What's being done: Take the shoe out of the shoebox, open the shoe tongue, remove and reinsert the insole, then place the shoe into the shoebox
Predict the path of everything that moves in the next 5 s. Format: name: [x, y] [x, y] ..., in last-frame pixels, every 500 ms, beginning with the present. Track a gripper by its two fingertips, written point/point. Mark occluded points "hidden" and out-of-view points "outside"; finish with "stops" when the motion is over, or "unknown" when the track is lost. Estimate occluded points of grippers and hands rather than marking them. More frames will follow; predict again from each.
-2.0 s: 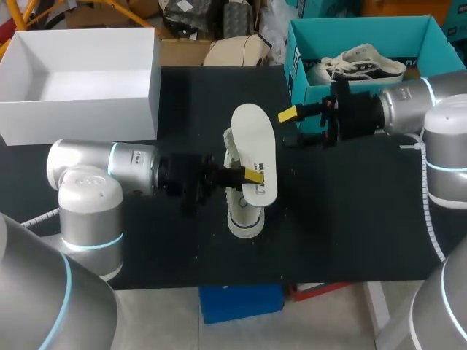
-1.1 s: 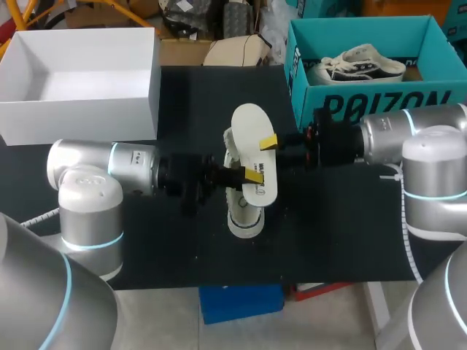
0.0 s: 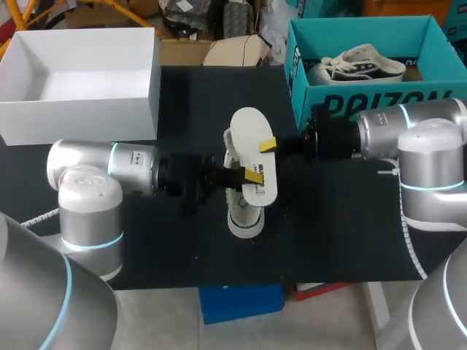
robot's left gripper: [262, 181]/[262, 183] [239, 182]/[227, 196] [231, 166]/[205, 183] [270, 160]/[234, 171] [282, 158]/[239, 165] [283, 153]/[240, 163] [280, 151]/[235, 160] [283, 157]/[237, 163] [291, 147]/[246, 151] [285, 123]/[242, 126] [274, 103]/[234, 105]

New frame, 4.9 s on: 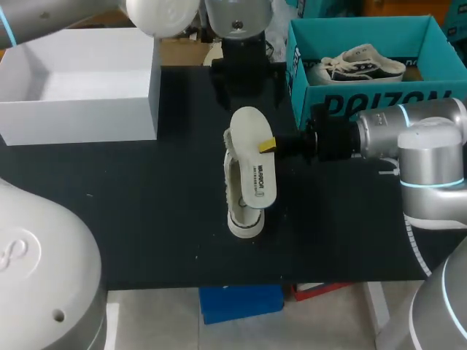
robot's left gripper: [276, 106]/[235, 109] [272, 93]/[233, 96] [280, 101]/[240, 103] [285, 139]/[243, 141] [284, 164]/[240, 167] [295, 154]/[252, 163] [283, 150]/[245, 167] [274, 148]/[247, 170] [254, 155]/[237, 180] [233, 162]/[229, 185] [235, 158]/[233, 178]

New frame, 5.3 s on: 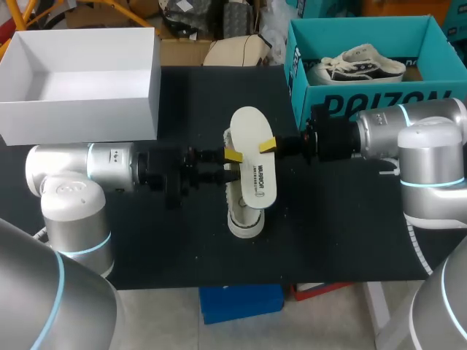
white insole: [255, 157] [255, 157] [256, 160] [254, 177] [242, 203] [241, 219] [239, 234] [238, 234] [240, 223] [244, 209] [246, 199]
robot's left gripper: [242, 160]/[241, 175] [255, 160]/[255, 166] [260, 163]/[260, 165] [257, 180]/[256, 181] [244, 206]/[243, 207] [241, 222]/[240, 224] [241, 238]/[240, 240] [237, 240]/[235, 241] [242, 227]/[240, 229] [245, 212]/[243, 214] [249, 205]/[247, 206]
robot's right gripper: [258, 150]/[258, 151] [258, 150]/[258, 151] [259, 148]/[260, 151] [278, 140]/[283, 156] [307, 155]/[321, 170] [334, 169]/[355, 177] [351, 176]/[373, 182] stops

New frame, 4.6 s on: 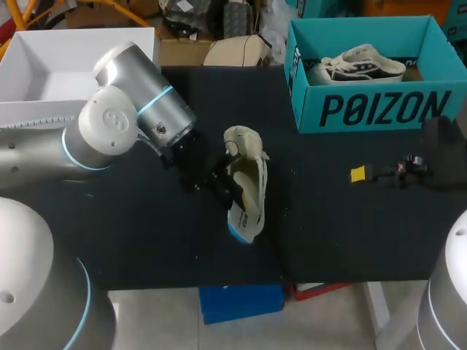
white insole: [245, 206] [247, 198] [246, 199] [247, 200] [247, 197] [247, 194] [248, 191] [248, 188] stops
robot's left gripper: [246, 210]/[244, 212] [249, 203]/[247, 204] [251, 197]/[242, 203] [251, 209]/[241, 214] [246, 220]/[244, 222] [247, 214]/[244, 216] [247, 205]/[245, 206] [248, 199]/[246, 200] [252, 204]/[249, 205] [265, 210]/[247, 215] [255, 200]/[235, 204]

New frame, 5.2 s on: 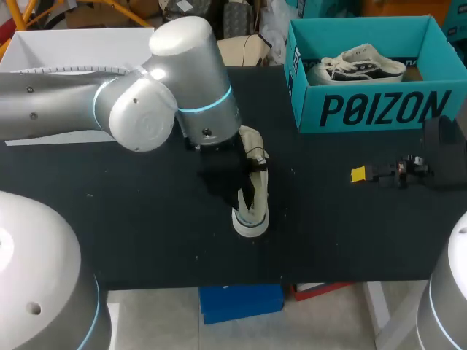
robot's left gripper: [251, 207]/[241, 208] [242, 213]/[242, 213] [242, 216]/[242, 216] [255, 206]/[255, 206] [229, 153]/[229, 153] [212, 131]/[212, 131] [230, 126]/[230, 126] [249, 145]/[249, 145] [248, 145]/[248, 145] [250, 161]/[250, 161] [254, 165]/[254, 165]

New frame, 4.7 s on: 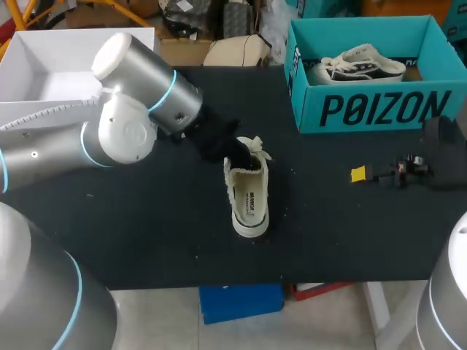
white insole: [249, 184] [249, 184] [249, 184] [250, 184] [250, 184] [250, 184] [250, 184] [250, 184] [250, 184] [253, 184] [250, 147]
black and white canvas sneaker: [247, 185] [248, 185] [248, 186] [249, 186] [250, 187] [250, 187] [250, 187] [250, 187] [250, 187] [252, 187] [250, 149]
robot's left gripper: [253, 164]/[253, 164] [257, 167]/[257, 167] [258, 172]/[258, 172] [263, 181]/[263, 181] [257, 174]/[257, 174] [235, 166]/[227, 166] [244, 176]/[220, 177] [230, 185]/[217, 186] [232, 189]/[221, 190] [235, 188]/[234, 188] [236, 153]/[235, 153]

